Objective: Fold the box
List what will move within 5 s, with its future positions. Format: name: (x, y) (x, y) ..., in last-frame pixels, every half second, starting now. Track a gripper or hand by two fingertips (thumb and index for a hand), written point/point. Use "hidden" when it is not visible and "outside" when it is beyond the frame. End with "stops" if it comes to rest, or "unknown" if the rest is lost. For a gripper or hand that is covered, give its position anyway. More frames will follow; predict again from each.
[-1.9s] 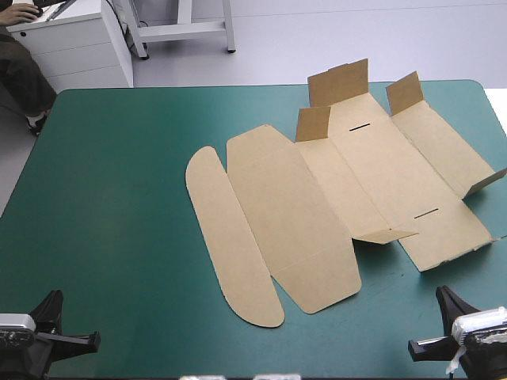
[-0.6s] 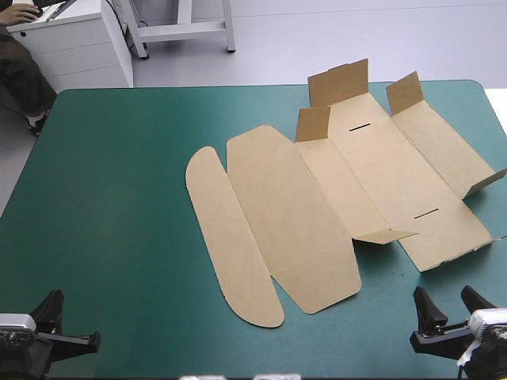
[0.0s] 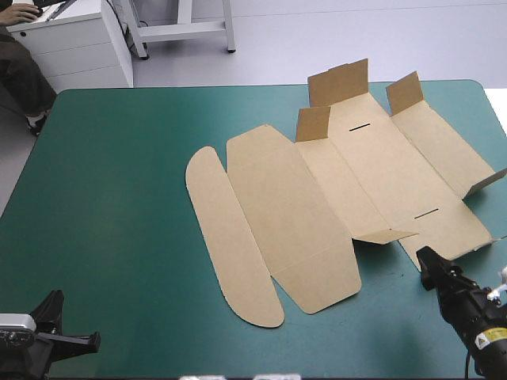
brown cardboard box: (333, 198) (333, 198) (333, 198) (330, 193) (277, 232) (299, 241) (275, 248) (261, 251) stops
left gripper: (55, 291)/(61, 291) (55, 291)/(61, 291) (55, 291)/(61, 291) (55, 291)/(61, 291) (55, 291)/(61, 291) (55, 291)/(61, 291) (55, 291)/(61, 291) (55, 291)/(61, 291) (55, 291)/(61, 291) (55, 291)/(61, 291) (45, 291)/(71, 290)
right gripper: (421, 249)/(429, 282) (398, 224)/(408, 262) (381, 215)/(387, 247) (379, 229)/(382, 233) (357, 221)/(359, 226) (355, 188)/(358, 192) (297, 178)/(299, 183) (261, 171)/(261, 177) (263, 161)/(261, 180) (287, 131)/(283, 152) (333, 155)/(345, 164)

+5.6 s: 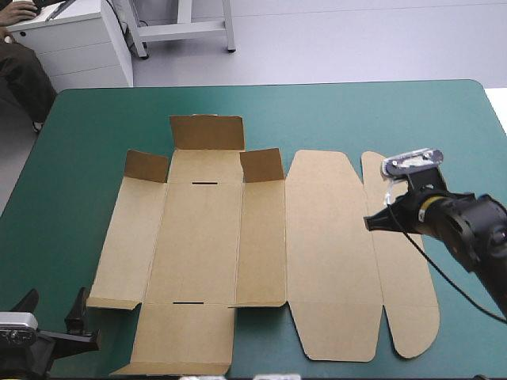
left gripper: (34, 290)/(84, 288) (42, 259)/(89, 258) (79, 235)/(109, 236) (94, 228)/(107, 244) (106, 235)/(109, 254) (121, 244)/(124, 261) (136, 253)/(140, 267) (152, 261)/(155, 268) (144, 253)/(147, 260) (143, 253)/(146, 261) (134, 258)/(137, 265)
right gripper: (390, 186)/(421, 179) (416, 242)/(454, 233) (423, 274)/(464, 270) (429, 287)/(471, 285) (429, 289)/(471, 287) stops

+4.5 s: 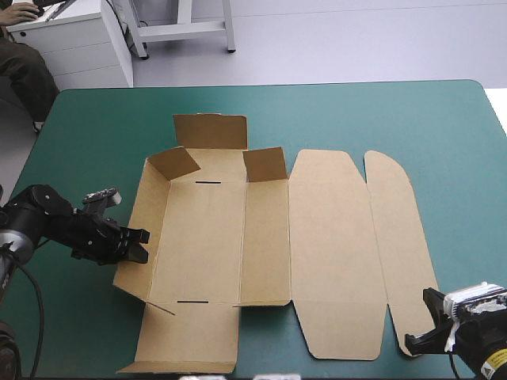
brown cardboard box: (271, 248) (269, 249) (263, 240) (268, 231) (281, 238) (289, 244) (289, 247) (290, 248) (293, 249) (298, 253) (301, 257)
left gripper: (143, 253)/(147, 260) (135, 257)/(138, 265) (137, 223)/(139, 229) (181, 174)/(183, 178) (214, 146)/(214, 152) (237, 145)/(237, 150) (238, 153)/(238, 158) (243, 156)/(242, 162) (250, 155)/(249, 161) (255, 162)/(253, 167) (258, 167)/(256, 173)

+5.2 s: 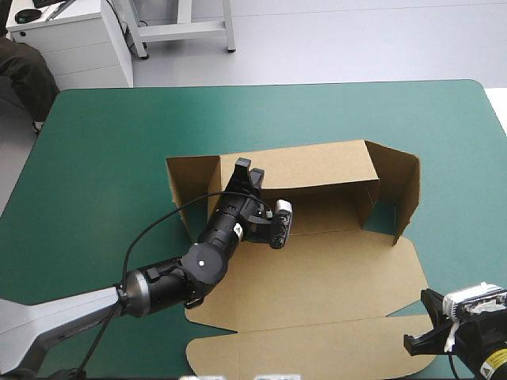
right gripper: (424, 291)/(469, 288) (424, 291)/(469, 288) (413, 280)/(437, 277) (404, 259)/(408, 257) (403, 188)/(406, 189) (402, 117)/(403, 122) (399, 137)/(400, 142) (390, 176)/(390, 181) (379, 212)/(380, 218) (376, 230)/(377, 236) (383, 202)/(384, 207)

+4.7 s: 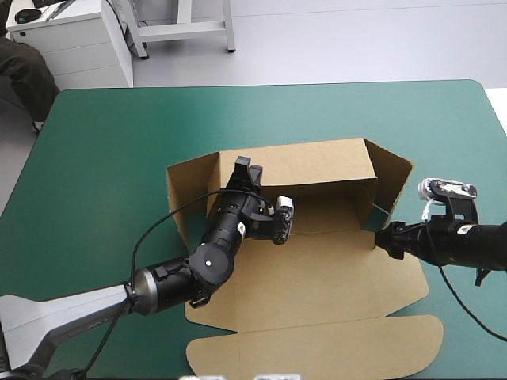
brown cardboard box: (303, 258) (303, 258) (303, 258) (303, 258) (302, 259) (296, 260) (283, 262) stops
left gripper: (257, 166)/(256, 172) (257, 166)/(256, 172) (257, 166)/(256, 172) (257, 166)/(256, 172) (257, 166)/(256, 172) (254, 165)/(252, 171) (246, 164)/(245, 169) stops
right gripper: (376, 235)/(377, 241) (388, 173)/(389, 178) (397, 125)/(398, 130) (391, 142)/(392, 148) (386, 180)/(387, 186) (368, 203)/(370, 209) (358, 210)/(360, 216) (356, 216)/(358, 222) (350, 213)/(353, 219) (331, 216)/(333, 222) (342, 195)/(354, 194)
human hand: outside outside outside outside outside outside (11, 8)/(19, 2) (29, 21)/(36, 11) stops

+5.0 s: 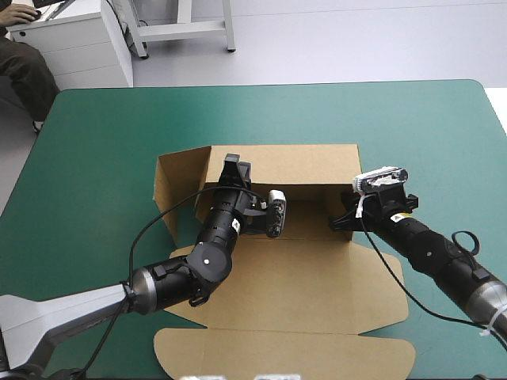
brown cardboard box: (281, 262) (284, 264) (284, 254) (285, 243) (285, 233) (290, 234) (294, 236) (295, 238) (294, 241) (293, 251) (293, 257)
left gripper: (246, 163)/(245, 169) (249, 165)/(248, 173) (256, 168)/(253, 181) (262, 172)/(259, 189) (269, 176)/(265, 196) (230, 149)/(237, 169) (175, 120)/(187, 138) (102, 126)/(104, 143) (79, 141)/(87, 159) (77, 145)/(87, 163) (78, 146)/(88, 164)
right gripper: (342, 195)/(354, 194) (346, 191)/(353, 190) (344, 178)/(351, 177) (342, 165)/(348, 164) (340, 152)/(345, 150) (342, 152)/(348, 150) (344, 152)/(350, 151) (344, 153)/(349, 151) (347, 152)/(352, 151) (358, 167)/(362, 167) (365, 179)/(370, 179)

